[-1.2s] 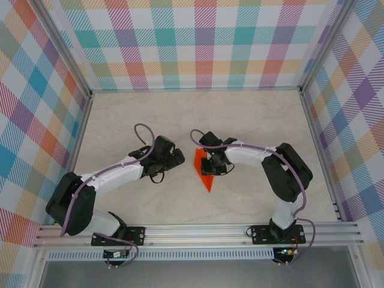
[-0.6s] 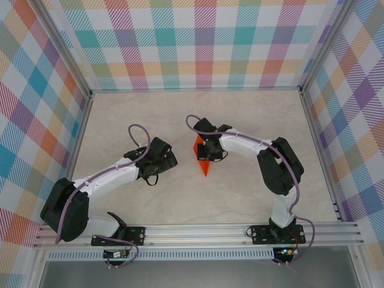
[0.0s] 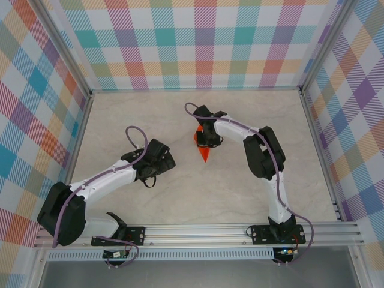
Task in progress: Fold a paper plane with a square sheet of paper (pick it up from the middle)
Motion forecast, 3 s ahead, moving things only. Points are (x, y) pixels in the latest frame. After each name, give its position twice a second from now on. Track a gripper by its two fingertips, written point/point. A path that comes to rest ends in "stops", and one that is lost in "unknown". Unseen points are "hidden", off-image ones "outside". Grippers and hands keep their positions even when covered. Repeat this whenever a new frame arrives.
robot's left gripper: (149, 172)/(168, 162) (148, 172)/(168, 162) (136, 152)/(158, 145) (105, 151)/(127, 142) (111, 153)/(132, 148) (121, 146)/(141, 144) (122, 143)/(142, 141)
robot's right gripper: (204, 146)/(205, 146) (201, 145)/(207, 145) (216, 121)/(239, 123) (264, 140)/(287, 146) (263, 144)/(284, 148) (257, 138)/(278, 140) (256, 137)/(276, 138)

